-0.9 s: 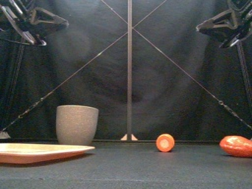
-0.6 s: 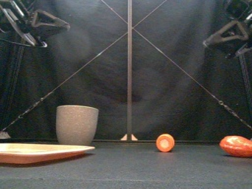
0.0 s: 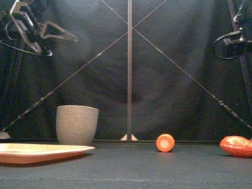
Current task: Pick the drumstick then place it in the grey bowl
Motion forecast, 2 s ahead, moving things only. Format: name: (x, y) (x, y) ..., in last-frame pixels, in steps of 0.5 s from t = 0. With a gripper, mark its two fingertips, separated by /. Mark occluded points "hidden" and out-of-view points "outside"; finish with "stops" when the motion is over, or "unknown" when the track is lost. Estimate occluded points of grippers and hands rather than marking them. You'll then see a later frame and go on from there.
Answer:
left gripper: (77, 39)/(77, 41) (78, 41)/(78, 43) (78, 49)/(78, 51) stops

